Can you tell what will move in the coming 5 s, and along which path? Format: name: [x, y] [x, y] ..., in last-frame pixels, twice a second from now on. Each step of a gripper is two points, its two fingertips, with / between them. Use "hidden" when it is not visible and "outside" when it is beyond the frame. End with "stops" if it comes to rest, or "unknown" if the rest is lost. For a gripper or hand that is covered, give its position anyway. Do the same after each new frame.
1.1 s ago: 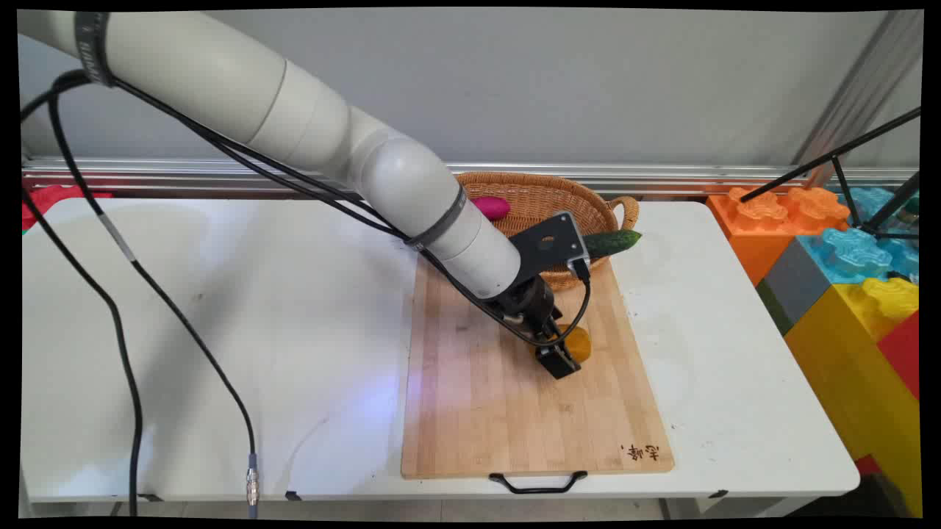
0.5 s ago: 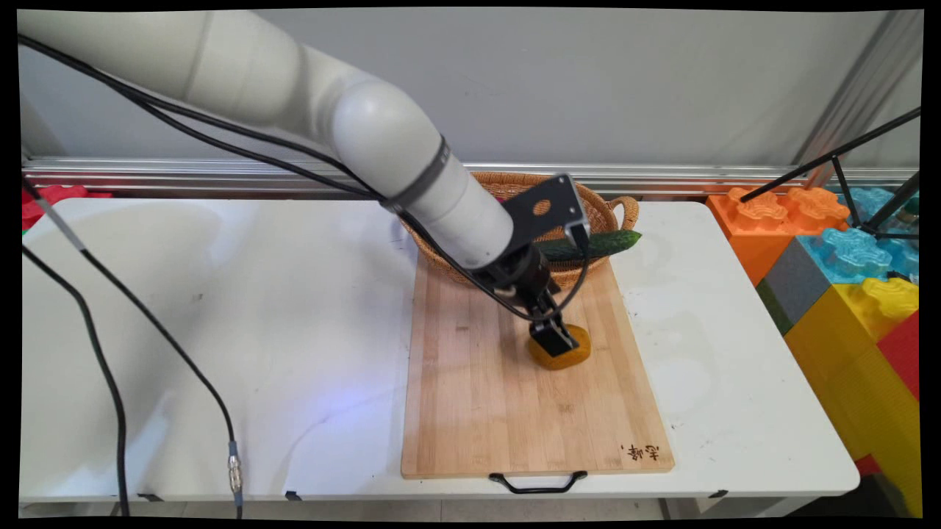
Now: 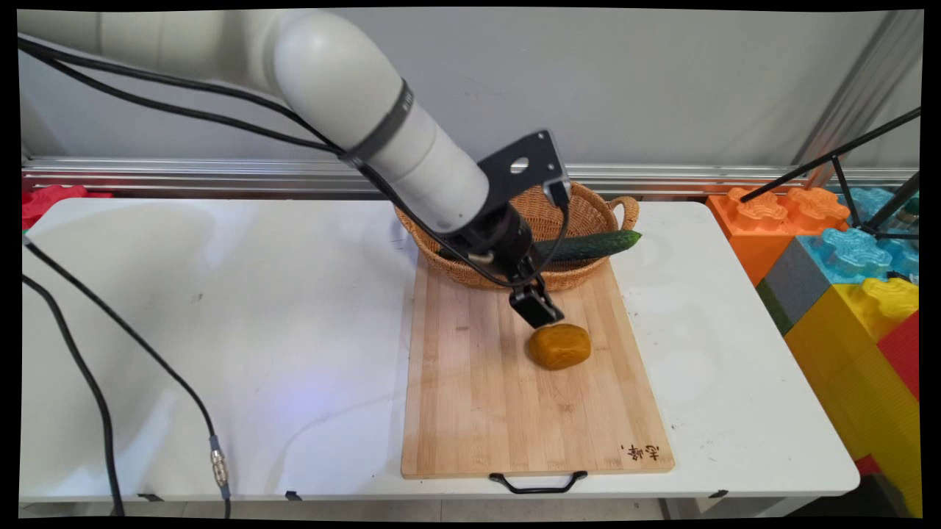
long green cucumber: [541, 250] [541, 250] [541, 250] [541, 250] [541, 250] [542, 249] [545, 247] [556, 224] [578, 255] [598, 302] [571, 369]
black robot gripper: [547, 323]/[540, 289] [526, 282]/[522, 251] [521, 261]/[517, 232] [521, 262]/[518, 230] [529, 269]/[526, 235] [539, 267]/[536, 238] [546, 261]/[543, 241] [557, 237]/[554, 218] [576, 271]/[573, 248] [595, 321]/[591, 294] [566, 392]/[565, 363]

